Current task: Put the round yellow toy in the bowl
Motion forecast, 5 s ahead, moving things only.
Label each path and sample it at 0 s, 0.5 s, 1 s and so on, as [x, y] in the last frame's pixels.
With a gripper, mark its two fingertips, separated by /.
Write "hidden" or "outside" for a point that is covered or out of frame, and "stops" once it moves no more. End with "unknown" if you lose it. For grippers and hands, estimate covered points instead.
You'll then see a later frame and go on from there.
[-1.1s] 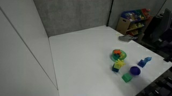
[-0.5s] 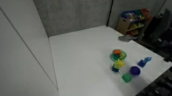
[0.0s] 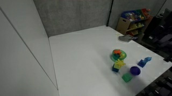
round yellow toy: [120, 63] [120, 63] [120, 63] [120, 63] [120, 63] [119, 64] [118, 61] [118, 56] [119, 51] [119, 53] [119, 55]
gripper: [158, 40]/[149, 42] [144, 44]/[134, 46] [132, 51]/[124, 53] [127, 57]/[120, 60] [125, 61]/[119, 63] [122, 60]/[120, 61] [120, 59]/[119, 59] [120, 53]/[119, 53] [122, 48]/[122, 48] [126, 47]/[121, 47] [134, 44]/[125, 45]

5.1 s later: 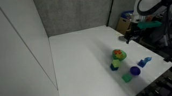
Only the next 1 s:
gripper: [138, 42]/[128, 44] [152, 38]/[142, 41] [167, 35]/[157, 39]

